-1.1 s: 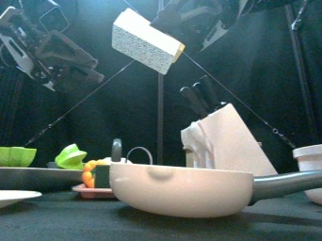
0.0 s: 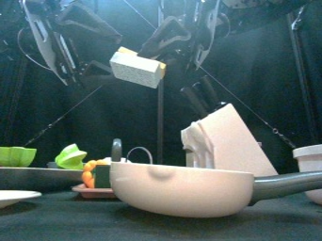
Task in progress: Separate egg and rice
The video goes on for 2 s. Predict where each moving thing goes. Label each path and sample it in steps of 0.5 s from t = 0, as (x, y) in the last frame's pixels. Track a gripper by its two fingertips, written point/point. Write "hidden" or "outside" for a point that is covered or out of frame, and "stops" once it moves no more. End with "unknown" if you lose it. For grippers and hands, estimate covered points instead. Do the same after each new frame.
left gripper: (121, 39)/(116, 80) (126, 46)/(125, 82) (131, 53)/(134, 85) (133, 61)/(127, 79) (129, 60)/(123, 78)

